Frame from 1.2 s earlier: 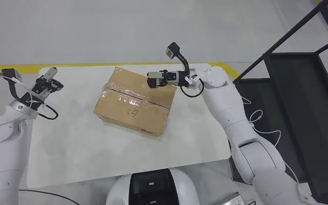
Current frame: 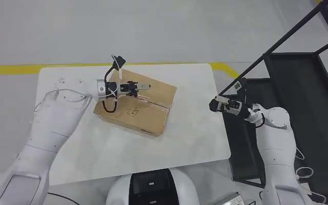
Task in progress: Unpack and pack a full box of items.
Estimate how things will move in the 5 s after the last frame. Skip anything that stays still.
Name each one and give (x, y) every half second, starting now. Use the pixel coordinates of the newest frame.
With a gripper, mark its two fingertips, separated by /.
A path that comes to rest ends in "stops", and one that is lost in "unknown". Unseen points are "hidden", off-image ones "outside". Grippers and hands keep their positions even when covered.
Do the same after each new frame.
robot's left gripper: (139, 90)/(149, 86) (158, 103)/(169, 102) (164, 104)/(177, 103) (146, 96)/(160, 95) (127, 90)/(140, 86) (110, 90)/(120, 80) (106, 85)/(109, 68) (106, 83)/(104, 64) (106, 87)/(107, 70) (101, 85)/(102, 68) (98, 82)/(97, 64)
robot's right gripper: (217, 97)/(210, 104) (220, 98)/(209, 106) (217, 103)/(208, 110) (215, 104)/(205, 109) (215, 104)/(205, 109) (214, 104)/(205, 108) (213, 104)/(204, 109) (214, 103)/(205, 108) (213, 103)/(204, 107) (213, 98)/(203, 101) (213, 98)/(203, 101)

